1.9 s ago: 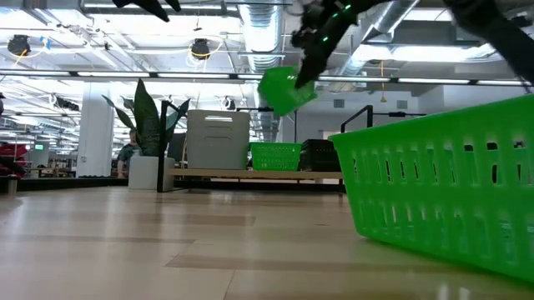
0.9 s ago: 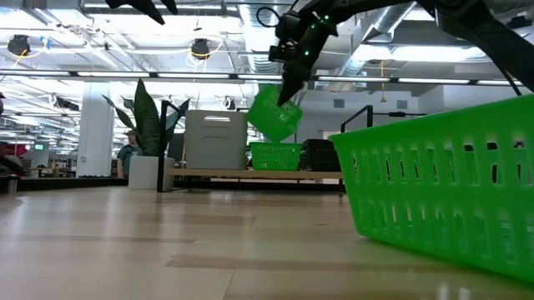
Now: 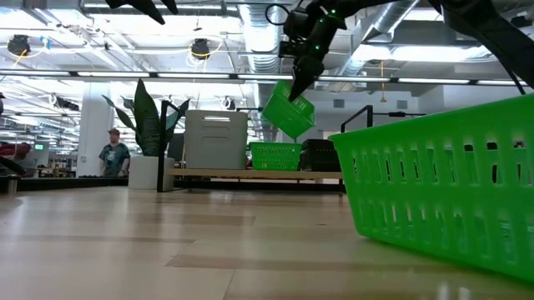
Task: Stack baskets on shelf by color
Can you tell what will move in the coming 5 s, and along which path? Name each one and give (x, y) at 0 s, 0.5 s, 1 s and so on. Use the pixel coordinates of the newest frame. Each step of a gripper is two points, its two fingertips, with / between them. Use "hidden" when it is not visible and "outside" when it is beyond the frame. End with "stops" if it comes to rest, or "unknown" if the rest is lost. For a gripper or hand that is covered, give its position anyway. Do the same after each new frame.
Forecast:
green plastic basket: (289, 110) (285, 107) (289, 108) (274, 153) stops
green plastic basket: (459, 185) (459, 185) (459, 185) (459, 185) (459, 185) (459, 185) (463, 186) (468, 188) (462, 172) (335, 105) (290, 84)
robot's left gripper: (165, 24)/(176, 15) (165, 24)/(176, 15) (165, 24)/(176, 15) (165, 24)/(176, 15) (165, 24)/(176, 15) (172, 19)/(182, 9) (187, 6)/outside (187, 6)/outside (183, 11)/(190, 1) (176, 16)/(183, 8) (175, 17)/(184, 7)
robot's right gripper: (290, 100)/(290, 100) (287, 98)/(287, 98) (284, 96)/(284, 97) (282, 103)/(281, 103) (315, 81)/(318, 88) (413, 70)/(421, 81) (506, 99)/(519, 113) outside (514, 184)/(514, 185) (332, 100)/(332, 101) (293, 76)/(293, 77)

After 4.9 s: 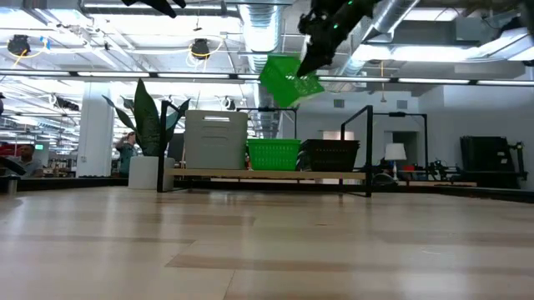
green plastic basket: (290, 81) (287, 94) (283, 108) (279, 122) (278, 137) (277, 150) stops
robot's left gripper: (175, 17)/(184, 8) (174, 18)/(184, 8) (174, 18)/(185, 8) (174, 18)/(184, 8) (173, 18)/(184, 8) (172, 19)/(183, 10) outside outside (119, 23)/(122, 8) (130, 57)/(133, 41) (141, 70)/(142, 55)
robot's right gripper: (297, 73)/(298, 74) (280, 95)/(280, 96) (282, 100)/(282, 100) (278, 97)/(277, 98) (278, 92)/(277, 93) (318, 3)/(318, 8) outside outside (433, 4)/(427, 16) (423, 32)/(417, 43) (415, 51)/(410, 61)

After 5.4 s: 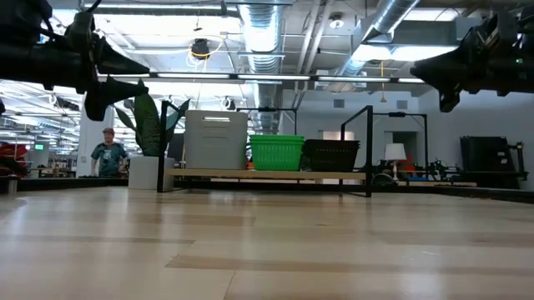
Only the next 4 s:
robot's right gripper: (413, 63)/(408, 72) (411, 81)/(408, 89) (418, 74)/(412, 84) stops

